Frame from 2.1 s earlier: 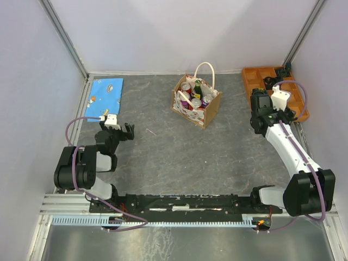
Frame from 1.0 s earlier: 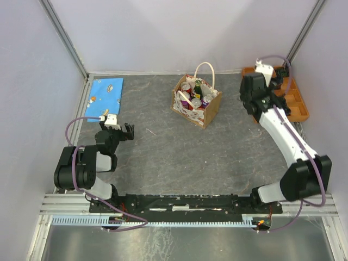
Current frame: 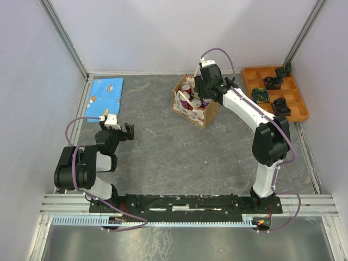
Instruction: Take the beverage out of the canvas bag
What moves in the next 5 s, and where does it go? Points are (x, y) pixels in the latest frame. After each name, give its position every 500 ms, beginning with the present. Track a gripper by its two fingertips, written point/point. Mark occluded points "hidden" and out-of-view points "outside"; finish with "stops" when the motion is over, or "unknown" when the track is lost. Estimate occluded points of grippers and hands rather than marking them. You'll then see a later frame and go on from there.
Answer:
robot's right gripper: (199, 94)/(211, 92) (202, 96)/(217, 94) (202, 95)/(216, 95) (204, 96)/(215, 96) (203, 98)/(215, 98) (203, 98)/(215, 98) (203, 98)/(215, 98) (204, 98)/(215, 98) (203, 101)/(217, 99) stops

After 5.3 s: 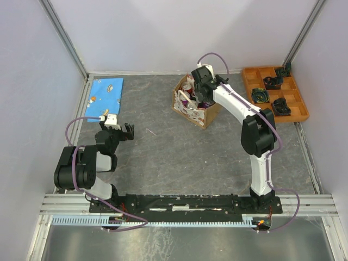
purple soda can: (205, 103) (210, 96) hidden hidden hidden (222, 127) stops
robot's right gripper: (204, 100)/(217, 98) (206, 89)/(220, 87) (224, 65)/(240, 64) (244, 92)/(259, 93) (228, 116)/(242, 116) (218, 121)/(231, 120) (214, 121)/(227, 120) (211, 112)/(230, 111) (205, 80)/(223, 79) (193, 96)/(209, 93) (189, 103)/(206, 99)

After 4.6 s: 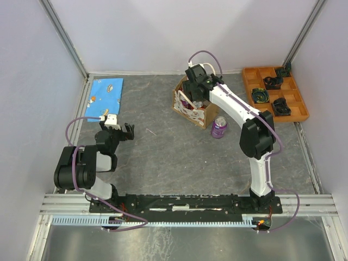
red cola can: (197, 108) (197, 108) hidden (198, 101) hidden (232, 119) (231, 135) (223, 142) stops
robot's right gripper: (191, 100)/(208, 97) (190, 106)/(206, 102) (191, 108)/(204, 105) (191, 100)/(204, 96) (203, 82)/(218, 79) (224, 103)/(240, 101) (226, 135)/(241, 134) (216, 139)/(230, 137) (215, 142)/(228, 140) (214, 141)/(233, 139) (212, 110)/(233, 107)

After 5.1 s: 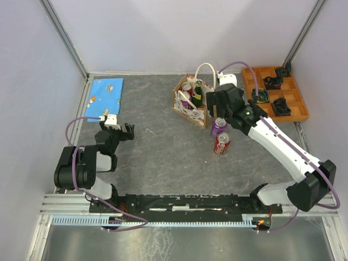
green glass bottle: (197, 95) (197, 95) (197, 95) (197, 95) (197, 95) (197, 94) (198, 92) (201, 87) (210, 99) (206, 126) (202, 131)
robot's right gripper: (212, 109)/(232, 106) (198, 94)/(217, 89) (194, 80)/(208, 77) (190, 81)/(203, 78) (190, 84)/(201, 82) (194, 82)/(199, 81) (193, 80)/(198, 79) (197, 69)/(203, 67) (208, 77)/(214, 75) (201, 108)/(207, 106) (198, 117)/(203, 114)

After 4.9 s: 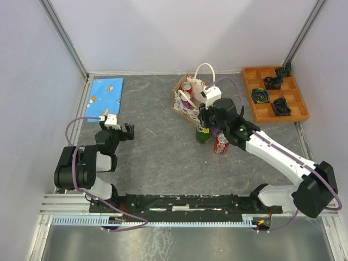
robot's right gripper: (198, 116)/(204, 113) (197, 118)/(202, 115) (194, 118)/(206, 113) (191, 98)/(208, 92) (189, 57)/(205, 54) (185, 80)/(200, 77) (181, 90)/(197, 86) (178, 96)/(194, 92) (179, 102)/(194, 98) (181, 102)/(193, 98) (184, 99)/(195, 95)

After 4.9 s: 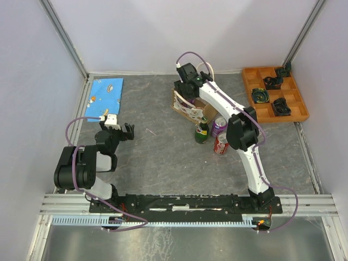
purple soda can: (188, 99) (194, 86) (206, 107) (207, 129) (206, 144) (202, 149) stops
robot's right gripper: (183, 100)/(195, 96) (189, 74)/(203, 70) (204, 97)/(219, 91) (204, 125)/(218, 117) (199, 145)/(211, 136) (194, 150)/(205, 142) (194, 148)/(206, 141) (195, 148)/(211, 139) (194, 118)/(212, 109) (200, 77)/(201, 77) (182, 88)/(195, 85)

